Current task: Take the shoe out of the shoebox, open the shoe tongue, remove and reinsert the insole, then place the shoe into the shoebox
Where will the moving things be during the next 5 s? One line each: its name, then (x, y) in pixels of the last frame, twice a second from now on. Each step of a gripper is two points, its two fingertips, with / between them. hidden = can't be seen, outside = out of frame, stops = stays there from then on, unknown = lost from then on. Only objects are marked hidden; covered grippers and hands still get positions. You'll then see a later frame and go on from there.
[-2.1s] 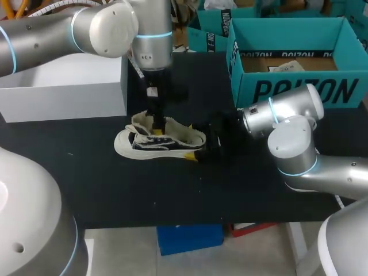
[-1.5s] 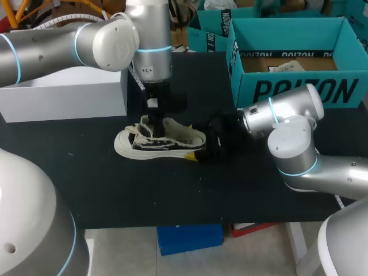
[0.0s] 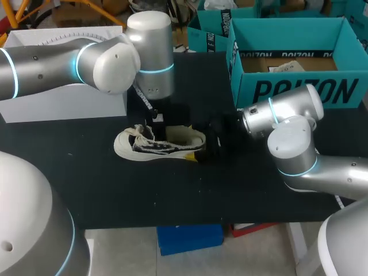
robot's left gripper: (164, 154)/(164, 156) (163, 151)/(163, 157) (161, 149)/(160, 156) (160, 147)/(159, 155) (160, 148)/(159, 155) (159, 153)/(159, 153) (159, 154)/(159, 154) (156, 147)/(156, 147) (156, 145)/(156, 145) stops

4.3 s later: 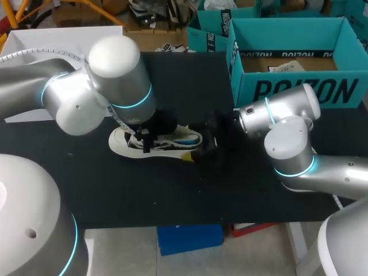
blue insole: (161, 141) (163, 139) (165, 140) (166, 142) (167, 142) (167, 142) (168, 142) (173, 138) (181, 133) (189, 127) (193, 129)
robot's left gripper: (156, 147)/(156, 147) (154, 143)/(154, 143) (161, 144)/(161, 145) (175, 128)/(171, 148) (188, 137)/(183, 152) (196, 137)/(193, 149) (197, 140)/(196, 143) (195, 139)/(195, 141) (197, 125)/(196, 126) (206, 119)/(206, 121) (199, 113)/(198, 115)

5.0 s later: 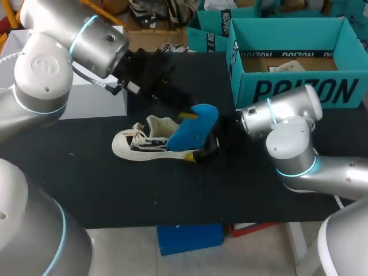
blue insole: (193, 129) (195, 133) (193, 124) (192, 114) (191, 107) (190, 101) (189, 95) stops
robot's left gripper: (199, 113)/(198, 115) (192, 114)/(190, 115) (188, 104)/(187, 106) (181, 84)/(180, 85) (180, 75)/(179, 76) (176, 68)/(175, 69) (174, 61)/(173, 63) stops
robot's right gripper: (183, 157)/(182, 138) (183, 157)/(182, 138) (183, 157)/(182, 138) (183, 157)/(182, 138) (183, 157)/(182, 138) (183, 157)/(182, 138) (183, 157)/(182, 138) (191, 155)/(189, 134) (201, 144)/(198, 124) (200, 135)/(199, 116) (193, 135)/(192, 114)

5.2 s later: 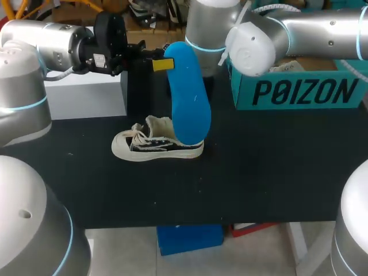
robot's right gripper: (191, 134)/(189, 114) (188, 135)/(186, 115) (191, 134)/(189, 113) (198, 137)/(195, 115) (201, 141)/(199, 118) (202, 146)/(201, 123) (201, 150)/(199, 127) (203, 150)/(201, 128) (203, 138)/(201, 117) (192, 130)/(189, 109) (178, 130)/(175, 111)

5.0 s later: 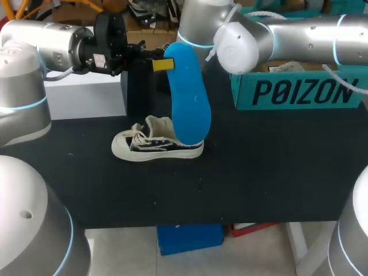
black and white canvas sneaker: (158, 141) (158, 141) (160, 139) (163, 136) (165, 134) (177, 120) (186, 112) (190, 114) (189, 124) (186, 134) (185, 138)
robot's right gripper: (178, 130)/(175, 111) (171, 137)/(170, 119) (167, 139)/(166, 127) (168, 134)/(168, 133) (174, 127)/(174, 127) (192, 112)/(193, 112) (201, 109)/(201, 108) (205, 116)/(205, 116) (203, 126)/(204, 126) (198, 139)/(199, 139) (197, 144)/(201, 144)

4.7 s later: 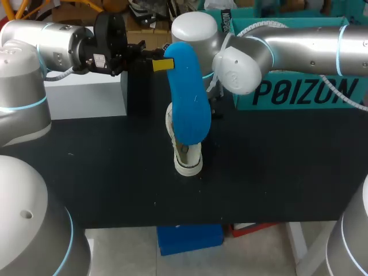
robot's right gripper: (198, 142)/(199, 142) (192, 142)/(204, 141) (190, 127)/(219, 128) (210, 118)/(237, 123) (221, 117)/(243, 125) (224, 113)/(241, 124) (229, 109)/(237, 123) (232, 107)/(235, 122) (232, 108)/(234, 123) (231, 106)/(232, 122) (232, 105)/(233, 121)

